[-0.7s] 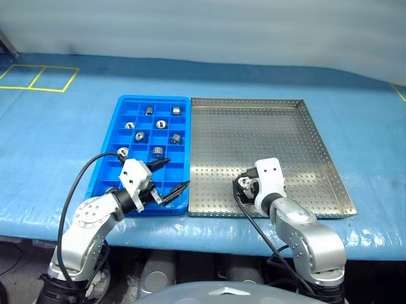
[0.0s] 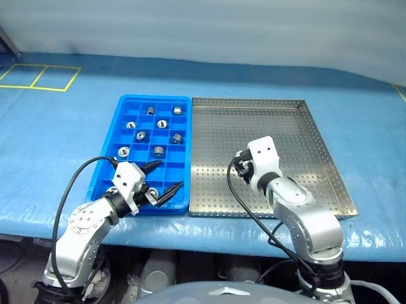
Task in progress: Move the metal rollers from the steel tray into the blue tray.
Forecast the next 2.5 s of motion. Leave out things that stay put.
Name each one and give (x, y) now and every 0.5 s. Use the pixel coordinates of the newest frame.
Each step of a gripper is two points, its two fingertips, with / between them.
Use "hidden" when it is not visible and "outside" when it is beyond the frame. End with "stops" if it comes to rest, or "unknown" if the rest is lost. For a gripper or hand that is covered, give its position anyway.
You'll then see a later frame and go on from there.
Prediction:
metal roller: (241, 156) (191, 143) (188, 160) (188, 173) (174, 175) (171, 177)
left gripper: (162, 161)/(183, 182) (148, 167)/(171, 186) (148, 167)/(172, 185) (156, 163)/(178, 183) (169, 150)/(188, 171) (187, 136)/(207, 155)
right gripper: (236, 160)/(246, 153) (187, 148)/(195, 139) (184, 165)/(192, 156) (174, 173)/(190, 161) (199, 175)/(223, 160) (236, 173)/(265, 165)

